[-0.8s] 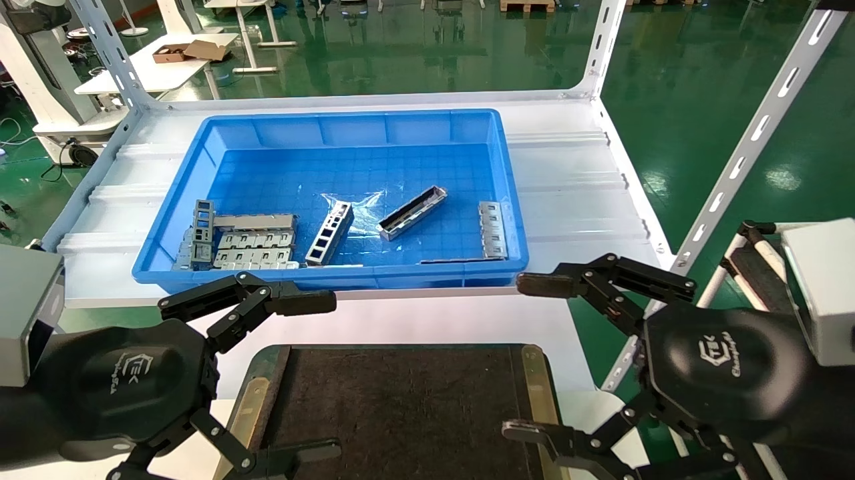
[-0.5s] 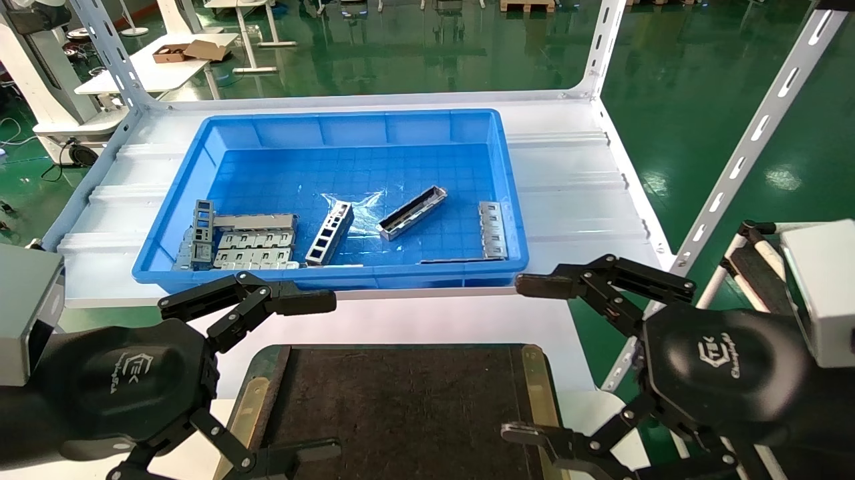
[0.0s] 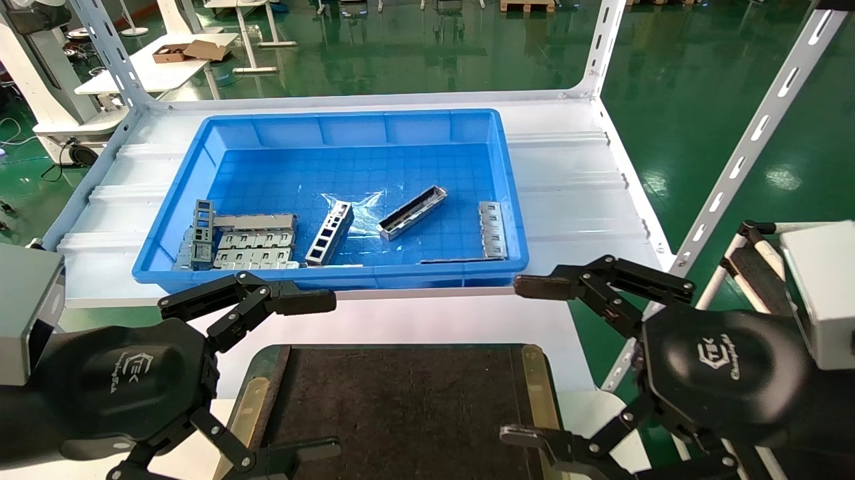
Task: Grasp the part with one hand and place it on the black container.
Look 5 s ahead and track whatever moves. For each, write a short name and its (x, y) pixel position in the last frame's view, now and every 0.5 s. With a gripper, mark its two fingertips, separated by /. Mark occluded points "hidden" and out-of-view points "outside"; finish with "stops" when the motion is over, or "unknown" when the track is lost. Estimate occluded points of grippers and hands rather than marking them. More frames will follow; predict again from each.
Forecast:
rectangular metal bracket: (413, 212) (413, 212) (413, 212) (413, 212) (413, 212) (413, 212) (413, 212) (413, 212) (413, 212) (420, 193) (428, 174)
robot's left gripper: (285, 431)/(293, 307) (285, 431)/(293, 307) (290, 411)/(294, 293) (332, 324)/(320, 237) (398, 216)/(370, 167) (431, 175)/(396, 144) (431, 202)/(396, 173) (423, 216)/(387, 191) (416, 217)/(385, 197) (413, 217)/(394, 206) (418, 200)/(408, 195)
robot's right gripper: (520, 416)/(526, 301) (519, 419)/(525, 303) (519, 419)/(525, 303) (519, 419)/(525, 303) (519, 419)/(525, 303) (519, 419)/(525, 303) (519, 419)/(525, 303) (518, 418)/(525, 304) (512, 407)/(518, 310) (501, 382)/(506, 328) (498, 361)/(500, 346)

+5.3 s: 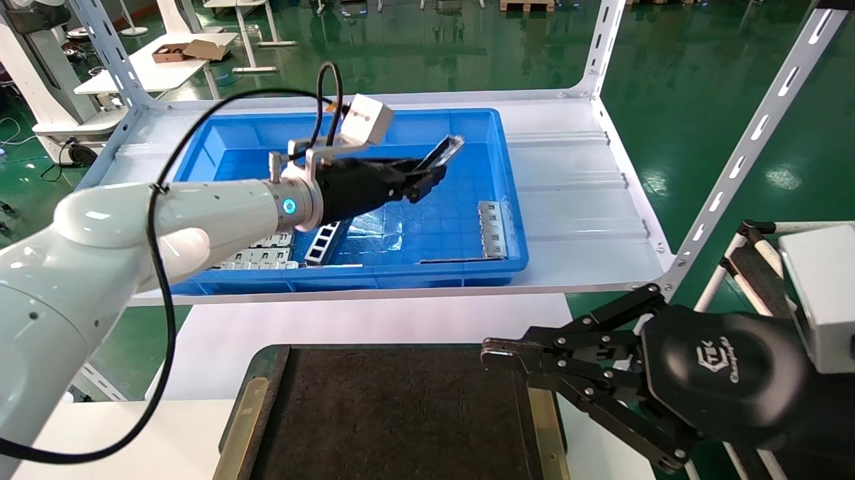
rectangular metal bracket: (433, 163) (437, 167) (414, 256) (392, 342) (394, 361) (395, 380) (399, 383) (402, 387) stops
robot's left gripper: (428, 170)/(418, 165) (430, 164)/(422, 156) (393, 252)/(388, 239) (379, 363)/(373, 351) (389, 397)/(381, 390) (396, 383)/(387, 382) (404, 381)/(395, 382) (403, 387)/(394, 388) (402, 389)/(392, 391) (405, 381)/(388, 383) (406, 377)/(377, 370)
robot's right gripper: (498, 356)/(499, 350) (498, 356)/(499, 350) (498, 356)/(499, 350) (498, 356)/(499, 350) (498, 356)/(499, 350) (498, 356)/(499, 350) (498, 356)/(499, 350) (498, 356)/(499, 350) (498, 356)/(499, 350) (499, 367)/(501, 340) (505, 393)/(511, 320)

